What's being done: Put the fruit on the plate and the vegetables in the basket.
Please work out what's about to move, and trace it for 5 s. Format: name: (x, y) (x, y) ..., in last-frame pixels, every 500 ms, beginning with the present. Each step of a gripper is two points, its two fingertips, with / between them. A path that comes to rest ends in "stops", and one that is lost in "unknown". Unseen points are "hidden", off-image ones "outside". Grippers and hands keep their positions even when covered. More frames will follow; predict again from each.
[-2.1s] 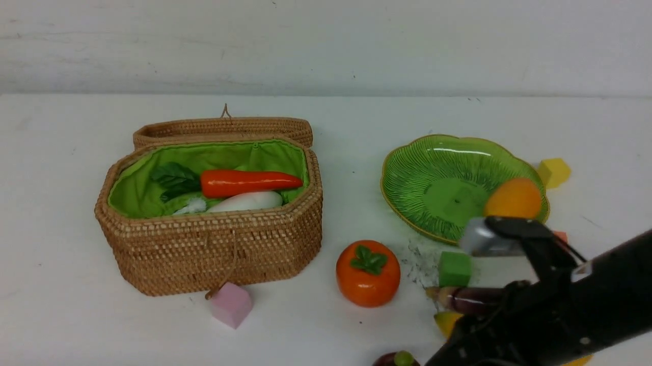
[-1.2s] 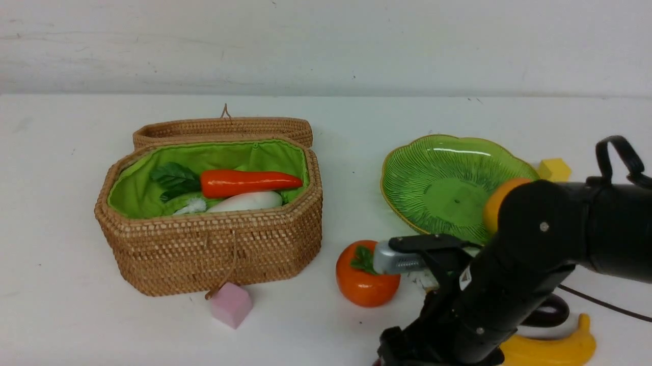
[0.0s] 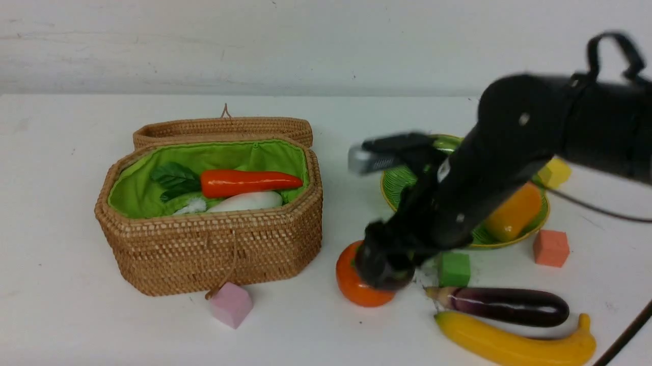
dark purple mangosteen: (385, 266) (502, 135) (497, 161) (455, 183) hidden hidden (432, 188) hidden hidden (432, 188) (432, 188)
orange persimmon: (368, 272) (368, 272) (368, 272) (368, 272) (368, 272) (354, 281) (376, 258) (442, 172) (465, 164) (483, 164) (492, 173)
robot's right gripper: (367, 278)/(405, 261) (482, 137)/(519, 139) (480, 163)/(514, 168) (484, 133)/(526, 138) (368, 226)/(405, 220) (350, 283)/(382, 281) (366, 276)/(389, 273) (476, 134)/(501, 142) (483, 145)/(508, 156) (472, 154)/(505, 169) (504, 134)/(538, 142)

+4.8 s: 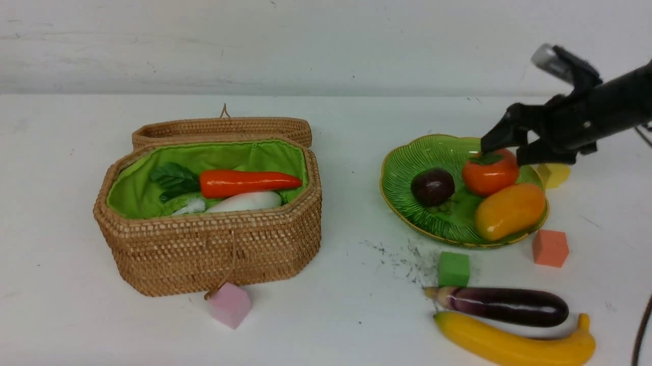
purple eggplant: (500, 305) (500, 305) (500, 305) (500, 305) (491, 292) (466, 254) (441, 216) (288, 109) (208, 123) hidden hidden
yellow banana: (517, 345) (517, 345) (517, 345) (517, 345) (517, 345) (517, 345) (517, 345) (517, 345) (517, 345) (517, 345) (507, 336)
robot's right gripper: (482, 145)/(514, 156) (523, 166)/(560, 174) (508, 276)/(514, 235) (505, 320)/(500, 281) (502, 326)/(499, 301) (506, 313)/(504, 288) (469, 258)/(467, 227) (295, 108)/(305, 79) (208, 157)/(219, 130) (278, 139)/(297, 102) (509, 333)/(513, 295)

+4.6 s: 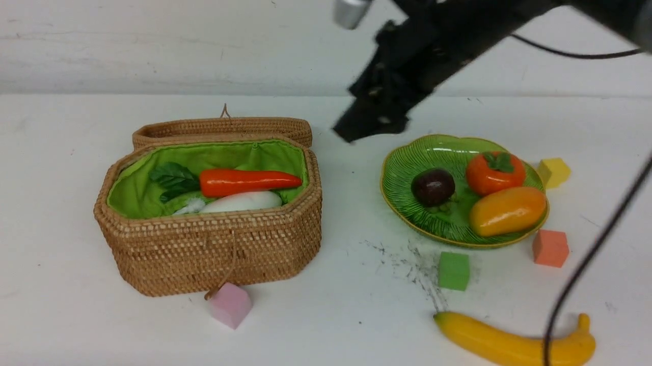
dark purple mangosteen: (432, 188) (432, 188) (432, 188) (432, 188) (435, 188) (450, 188) stops
yellow banana: (517, 345) (505, 333) (492, 322) (450, 264) (405, 196) (428, 204) stops
robot's right gripper: (339, 135)/(354, 100) (512, 359)/(517, 317) outside/(505, 354) (384, 163)/(405, 163) (383, 162)/(402, 171) (381, 151)/(419, 163) (524, 59)/(551, 54) outside outside outside outside

